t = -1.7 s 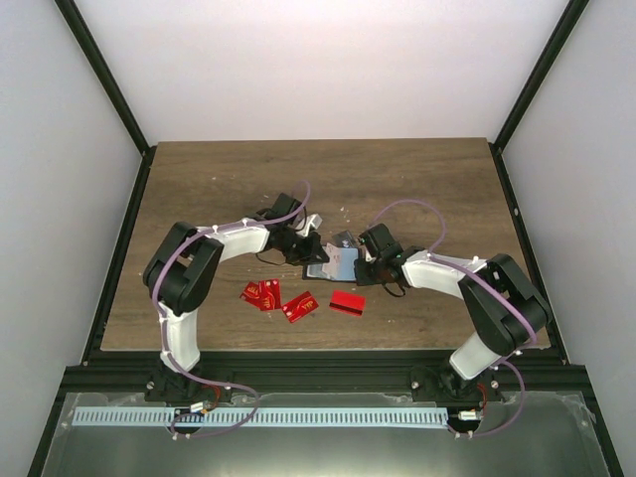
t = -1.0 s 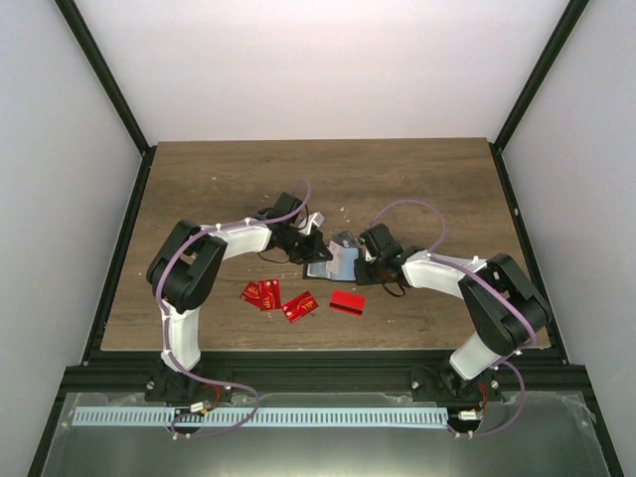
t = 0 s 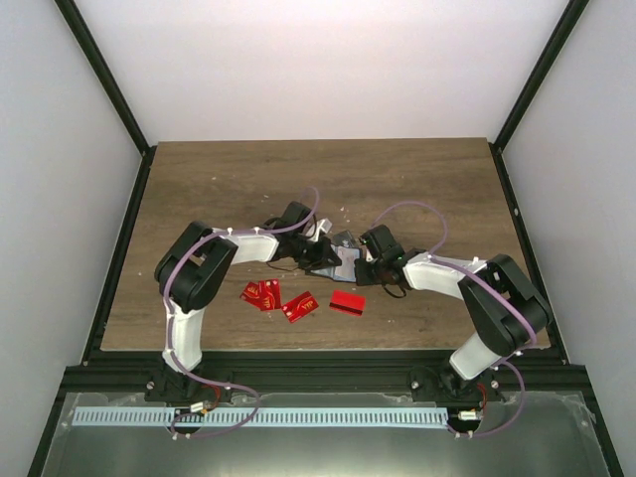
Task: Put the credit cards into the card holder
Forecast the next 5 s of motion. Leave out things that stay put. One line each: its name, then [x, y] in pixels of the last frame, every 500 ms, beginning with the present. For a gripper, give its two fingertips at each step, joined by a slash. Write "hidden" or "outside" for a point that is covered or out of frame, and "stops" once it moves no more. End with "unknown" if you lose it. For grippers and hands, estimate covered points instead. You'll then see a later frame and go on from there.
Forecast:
robot's right gripper: [360, 273]/[360, 273] [360, 272]/[360, 272] [360, 272]/[360, 272] [361, 271]/[362, 271] [352, 258]/[359, 257] [346, 266]/[355, 266] [347, 266]/[358, 268] stops

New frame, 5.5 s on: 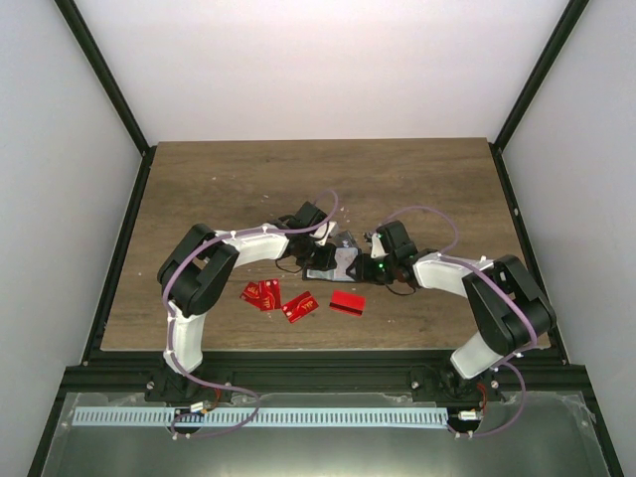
white patterned card: [345, 263] [344, 263] [341, 261] [333, 261] [319, 262] hidden hidden hidden hidden hidden hidden
red card with black stripe: [347, 302] [347, 302] [347, 302] [347, 302] [347, 302] [347, 302] [347, 302] [347, 302] [347, 302] [347, 303] [343, 324]
robot's left gripper: [334, 266]/[334, 266] [335, 266]/[335, 266] [334, 266]/[334, 266] [331, 262]/[331, 262] [314, 259]/[314, 259] [290, 263]/[290, 263] [290, 264]/[290, 264] [289, 270]/[289, 270] [294, 282]/[296, 283] [300, 290]/[303, 290] [295, 293]/[298, 293]
robot's right gripper: [347, 271]/[358, 273] [345, 268]/[355, 269] [339, 266]/[349, 267] [334, 265]/[344, 265] [327, 262]/[338, 262] [297, 260]/[308, 259] [313, 250]/[325, 249] [318, 267]/[325, 266] [322, 264]/[334, 263] [339, 291]/[351, 291] [323, 314]/[335, 312]

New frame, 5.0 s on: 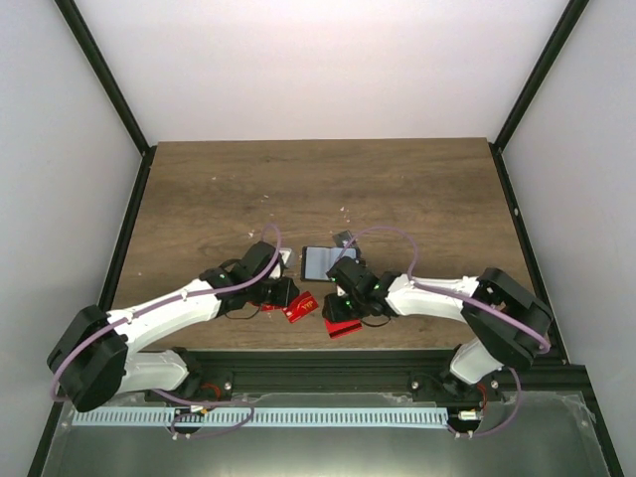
red card with black stripe: [343, 325] [353, 341] [352, 339] [352, 339] [354, 344] [353, 342] [349, 301] [342, 264] [337, 251] [337, 255] [336, 257]
robot's left gripper: [295, 293]/[298, 293] [302, 300]/[305, 300] [324, 314]/[326, 315] [336, 323]/[338, 324] [347, 336]/[349, 337] [349, 340]/[351, 341] [325, 281]/[327, 282] [295, 248]/[297, 248] [300, 251]/[302, 251] [302, 256]/[303, 256] [303, 258]/[304, 257]
robot's right gripper: [323, 315]/[335, 313] [338, 325]/[355, 323] [360, 350]/[379, 359] [353, 347]/[366, 360] [351, 344]/[361, 355] [354, 347]/[356, 349] [348, 317]/[348, 317] [341, 265]/[341, 265] [338, 253]/[338, 253] [339, 261]/[339, 261] [339, 263]/[339, 263]

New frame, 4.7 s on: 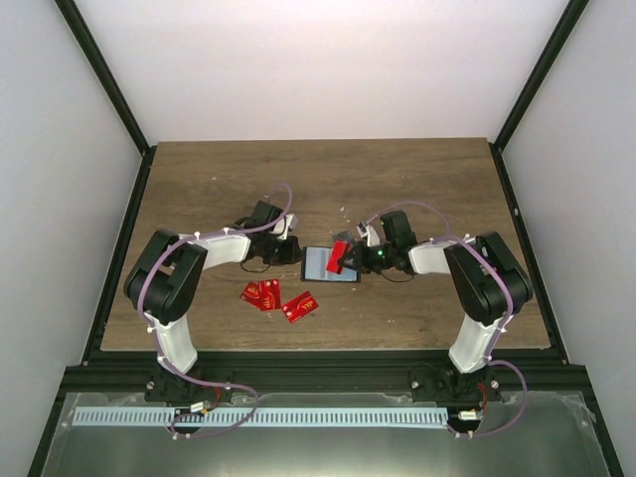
red card with black stripe: [338, 256] [334, 258] [330, 260] [327, 260] [324, 259] [321, 262] [320, 262] [324, 262] [322, 264] stops
robot's right gripper: [339, 262]/[339, 262] [337, 266]/[337, 266] [332, 267]/[333, 267] [330, 266]/[331, 266] [327, 264]/[327, 264] [324, 269]/[324, 269] [318, 266]/[323, 268] [321, 262]/[334, 265] [311, 268]/[326, 269] [310, 268]/[329, 268] [312, 261]/[335, 260]

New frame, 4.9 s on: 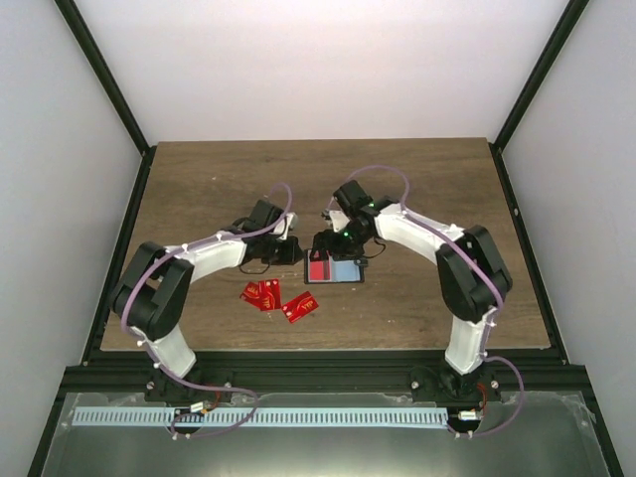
red VIP card: [299, 306] [299, 306] [302, 325] [306, 329] [308, 332] [309, 332] [309, 333] [311, 334] [314, 335] [318, 327] [336, 273]
robot's left gripper: [301, 256]/[303, 256] [298, 292]/[299, 292] [301, 314]/[303, 314] [303, 321]/[305, 321] [300, 329]/[302, 329] [305, 336]/[306, 336] [296, 313]/[301, 314] [299, 327]/[307, 329] [303, 335]/[310, 337] [305, 333]/[312, 335] [296, 270]/[305, 272]
robot's right gripper: [311, 260]/[333, 259] [313, 310]/[336, 312] [313, 340]/[337, 344] [301, 349]/[323, 356] [300, 343]/[316, 352] [300, 344]/[315, 354] [300, 343]/[315, 354] [300, 343]/[314, 354] [302, 346]/[312, 353] [307, 344]/[307, 344] [331, 292]/[331, 292]

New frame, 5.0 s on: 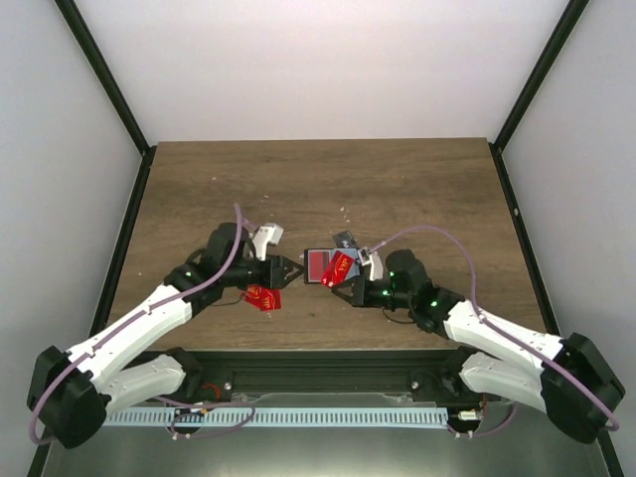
red VIP card: [337, 269] [325, 275] [318, 279] [319, 275] [322, 269] [321, 268] [321, 268] [324, 264] [327, 263] stops
robot's left gripper: [295, 268]/[304, 270] [306, 270]/[308, 273] [309, 273]/[310, 275] [317, 270]/[317, 270] [318, 257]/[318, 257] [318, 263]/[318, 263] [319, 262]/[319, 262] [322, 259]/[322, 259] [324, 258]/[324, 258] [326, 255]/[326, 255] [328, 255]/[328, 255]
robot's right gripper: [332, 290]/[332, 290] [323, 297]/[323, 297] [321, 300]/[321, 300] [322, 284]/[327, 278] [344, 271]/[365, 271] [353, 266]/[370, 267] [351, 267]/[365, 267] [350, 267]/[362, 267] stops

